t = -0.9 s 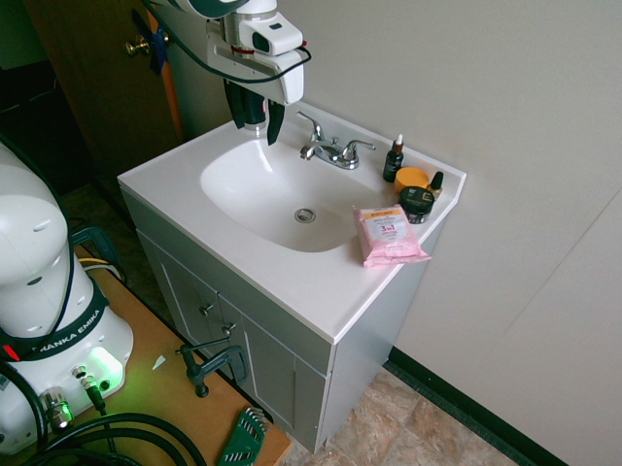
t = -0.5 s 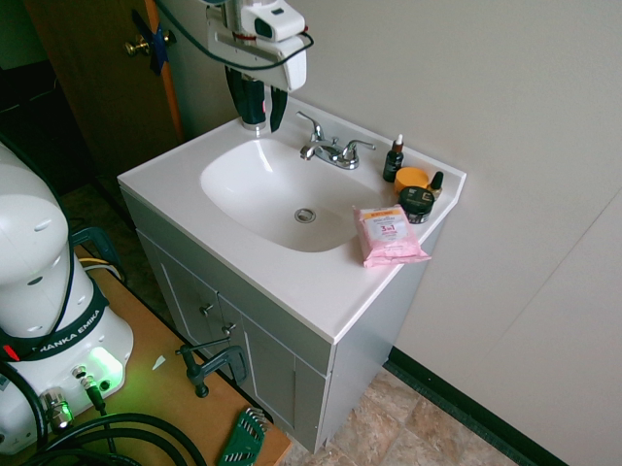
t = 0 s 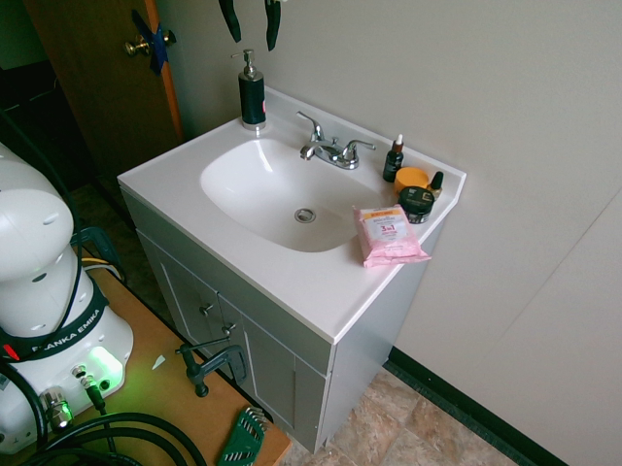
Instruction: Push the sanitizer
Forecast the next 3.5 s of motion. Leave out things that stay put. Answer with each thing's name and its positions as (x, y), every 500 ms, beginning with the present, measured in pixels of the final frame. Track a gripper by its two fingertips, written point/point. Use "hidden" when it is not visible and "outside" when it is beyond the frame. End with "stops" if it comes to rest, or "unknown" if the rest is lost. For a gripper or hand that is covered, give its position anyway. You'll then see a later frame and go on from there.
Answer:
gripper: (274, 47)/(242, 38) (267, 36)/(239, 29) (256, 34)/(241, 31) (252, 41)/(251, 41) (254, 44)/(254, 44) (252, 52)/(252, 52) (250, 52)/(250, 52) (265, 44)/(265, 44)

